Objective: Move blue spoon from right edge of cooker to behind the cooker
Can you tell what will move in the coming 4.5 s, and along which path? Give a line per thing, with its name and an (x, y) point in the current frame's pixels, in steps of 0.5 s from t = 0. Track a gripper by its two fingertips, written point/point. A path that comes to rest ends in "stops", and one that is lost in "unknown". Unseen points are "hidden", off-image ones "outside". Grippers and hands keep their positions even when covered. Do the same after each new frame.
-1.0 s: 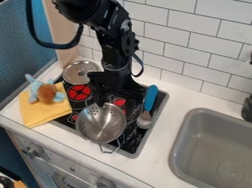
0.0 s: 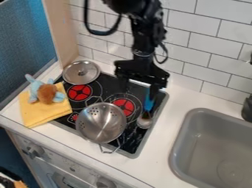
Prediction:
blue-handled spoon: (148, 107) (148, 107) (149, 107) (147, 101) (140, 91) (133, 83) (129, 85) (125, 87) stops
black robot gripper: (123, 90)/(152, 100) (134, 96)/(160, 105) (141, 102)/(159, 109) (140, 99)/(152, 101) (131, 89)/(142, 88) (123, 82)/(134, 78) (120, 87)/(128, 81) (118, 91)/(124, 84) (117, 92)/(126, 84) (115, 92)/(129, 82)

